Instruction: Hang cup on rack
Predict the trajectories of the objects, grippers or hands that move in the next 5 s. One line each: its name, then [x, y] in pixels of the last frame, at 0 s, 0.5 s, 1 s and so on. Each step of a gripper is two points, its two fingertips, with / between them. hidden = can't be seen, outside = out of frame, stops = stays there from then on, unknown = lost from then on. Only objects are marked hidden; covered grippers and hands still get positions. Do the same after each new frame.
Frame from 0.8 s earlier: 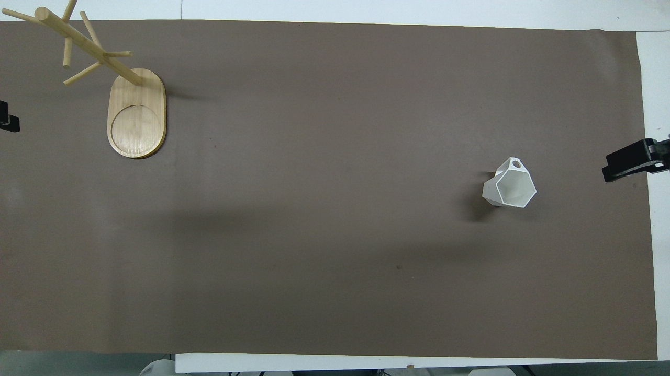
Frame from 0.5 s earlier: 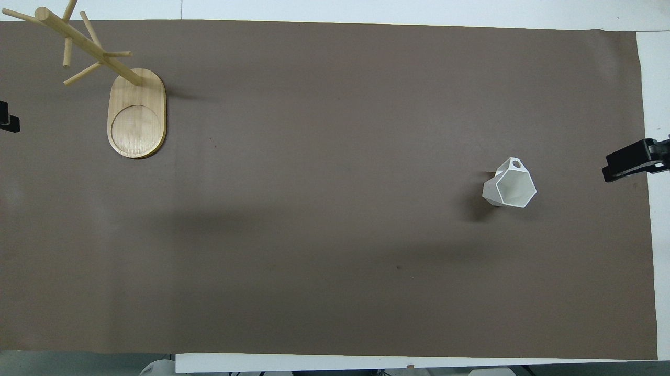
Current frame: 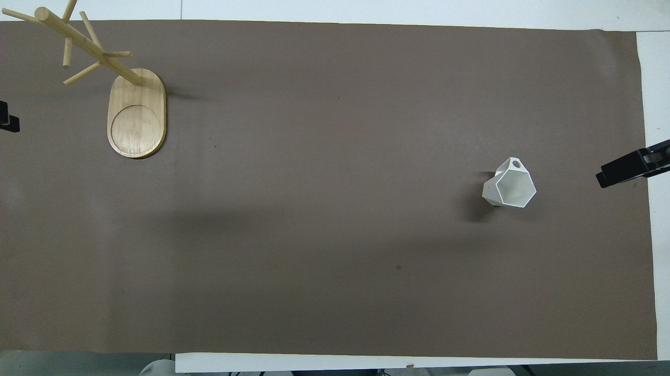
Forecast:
white faceted cup: [510, 184] [510, 184] [510, 184] [510, 184] [510, 184] [509, 186] [494, 183] [441, 164] [321, 146] [301, 150] [301, 149]
robot's left gripper: [9, 124]/outside [9, 124]/outside [14, 124]/outside [17, 125]/outside [23, 126]/outside [26, 126]/outside [29, 135]/outside [58, 117]/outside [226, 106]/[177, 124] [270, 122]/[221, 139] [288, 148]/[254, 159]
robot's right gripper: [659, 163]/[603, 179] [653, 139]/[633, 178] [590, 158]/[593, 195] [517, 176]/[520, 212] [507, 176]/[510, 213] [497, 175]/[501, 211] [482, 179]/[486, 212] [429, 155]/[432, 187] [321, 141]/[313, 176] [302, 146]/[290, 180] [303, 144]/[292, 178]

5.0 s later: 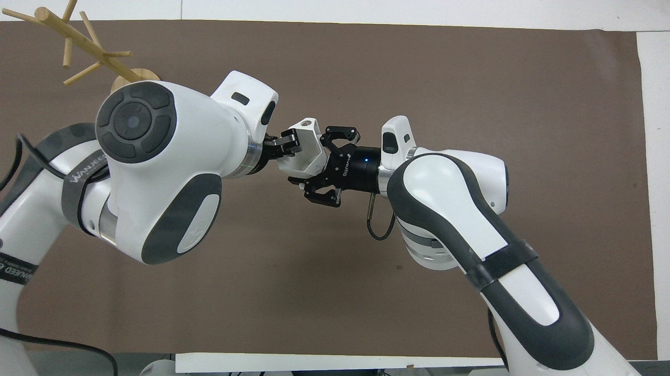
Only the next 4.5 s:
white faceted cup: [301, 149] [300, 147] [297, 145] [235, 89] [192, 75] [154, 66] [145, 69] [129, 70] [130, 60] [127, 72]
robot's left gripper: [288, 149]/[257, 159] [283, 154]/[279, 155] [280, 151]/[276, 152] [216, 101]/[213, 103] [168, 77]/[166, 79] [139, 79]/[137, 81] [132, 81]/[130, 83] [115, 81]/[113, 84] [98, 70]/[86, 85] [103, 120]/[66, 140]
robot's right gripper: [303, 144]/[292, 178] [301, 141]/[289, 175] [299, 138]/[286, 172] [316, 125]/[302, 168] [425, 126]/[421, 168] [542, 128]/[529, 167] [611, 149]/[572, 175] [650, 161]/[591, 171] [650, 167]/[590, 173] [654, 171]/[595, 176]

